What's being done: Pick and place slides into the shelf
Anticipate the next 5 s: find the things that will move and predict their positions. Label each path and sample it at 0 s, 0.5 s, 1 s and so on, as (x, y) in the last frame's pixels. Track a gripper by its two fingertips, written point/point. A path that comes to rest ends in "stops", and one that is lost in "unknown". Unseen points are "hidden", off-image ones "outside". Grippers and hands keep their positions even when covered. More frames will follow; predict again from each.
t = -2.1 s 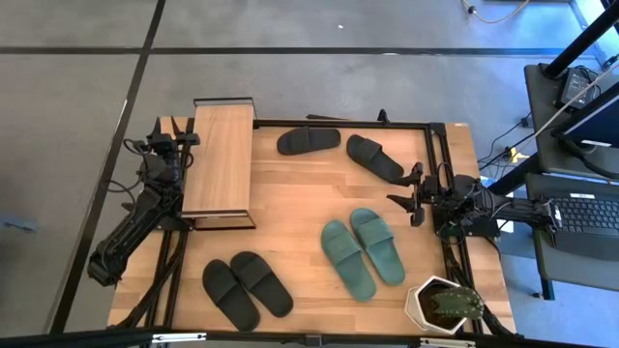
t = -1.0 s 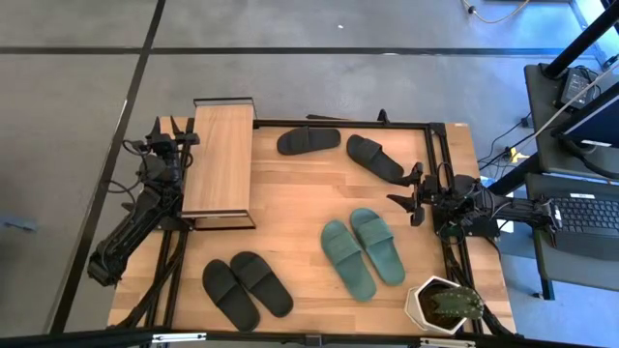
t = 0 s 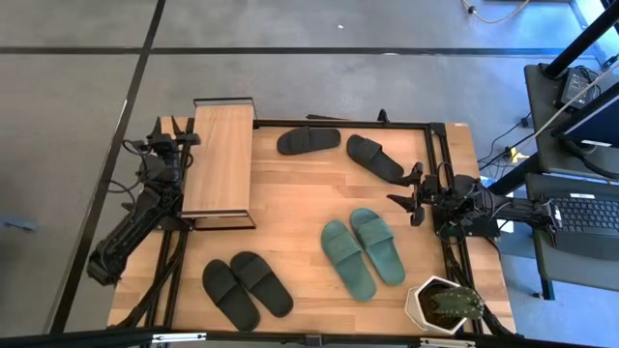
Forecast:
robot's left gripper: (161, 117)/(173, 116) (167, 105)/(180, 108) (220, 127)/(225, 139) (257, 161)/(258, 176) (269, 210)/(273, 225) (276, 260)/(278, 274) (267, 291)/(268, 306) (222, 294)/(226, 301) (226, 300)/(227, 301) (233, 295)/(234, 297) (232, 294)/(236, 298)

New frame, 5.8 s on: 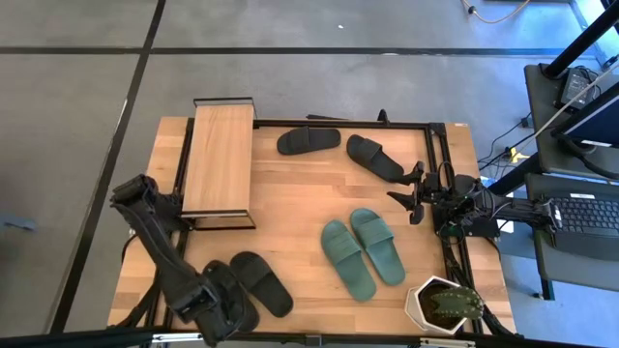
black slide sandal: (230, 295) (230, 295) (230, 295) (230, 295) (230, 295) (230, 296) (229, 305) (236, 285) (254, 223) (272, 160) (264, 134)
black slide sandal: (261, 283) (261, 283) (261, 283) (261, 283) (261, 283) (262, 283) (268, 283) (271, 282) stops
robot's left gripper: (215, 297)/(225, 305) (218, 300)/(228, 307) (215, 301)/(225, 309) (220, 299)/(229, 308) (211, 291)/(219, 299) (213, 291)/(215, 293) (220, 301)/(220, 301) (246, 290)/(246, 290) (274, 219)/(274, 219) (262, 140)/(262, 141) (239, 104)/(240, 104)

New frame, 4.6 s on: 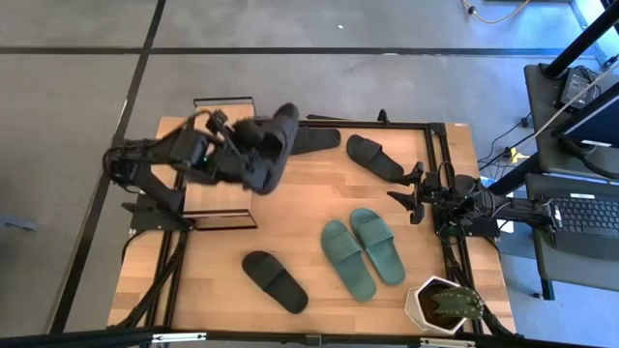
black slide sandal: (276, 148) (261, 131) (244, 120) (221, 137) (220, 145) (223, 150) (222, 148) (223, 146) (225, 147) stops
robot's left gripper: (258, 131)/(258, 132) (237, 101)/(237, 101) (229, 108)/(229, 108) (207, 127)/(207, 127) (205, 131)/(205, 131) (212, 135)/(212, 135) (209, 135)/(209, 135) (208, 135)/(208, 135) (209, 136)/(210, 136) (212, 140)/(214, 142) (212, 143)/(215, 146)

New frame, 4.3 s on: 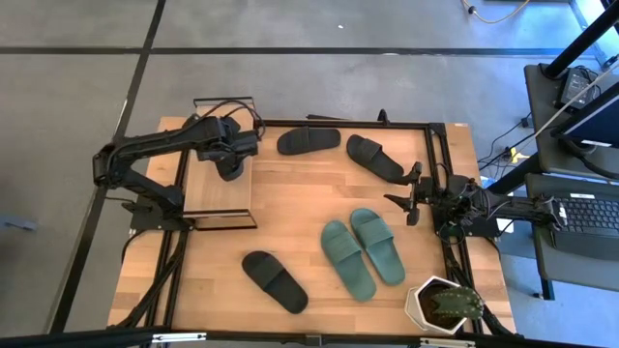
robot's left gripper: (212, 138)/(212, 138) (212, 142)/(215, 144) (212, 144)/(215, 146) (214, 149)/(216, 150) (213, 147)/(217, 149) (210, 142)/(214, 144) (207, 136)/(212, 138) (207, 134)/(211, 137) (208, 137)/(212, 139) (210, 138)/(214, 140) (216, 133)/(220, 134)

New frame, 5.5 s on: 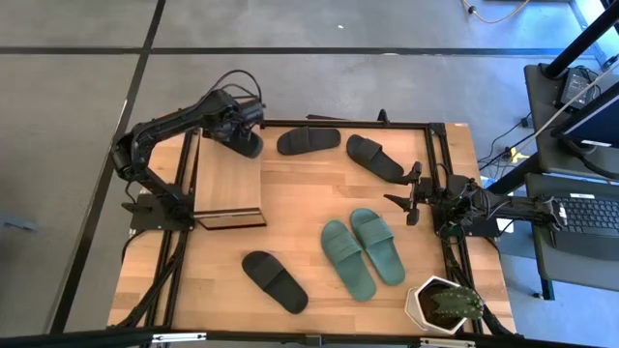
robot's left gripper: (213, 134)/(218, 135) (213, 133)/(218, 134) (214, 132)/(218, 134) (214, 132)/(218, 134) (214, 132)/(218, 134) (210, 132)/(223, 137) (219, 129)/(232, 135) (243, 130)/(255, 139) (234, 156)/(245, 166) (240, 175)/(245, 188) (242, 188)/(242, 203)

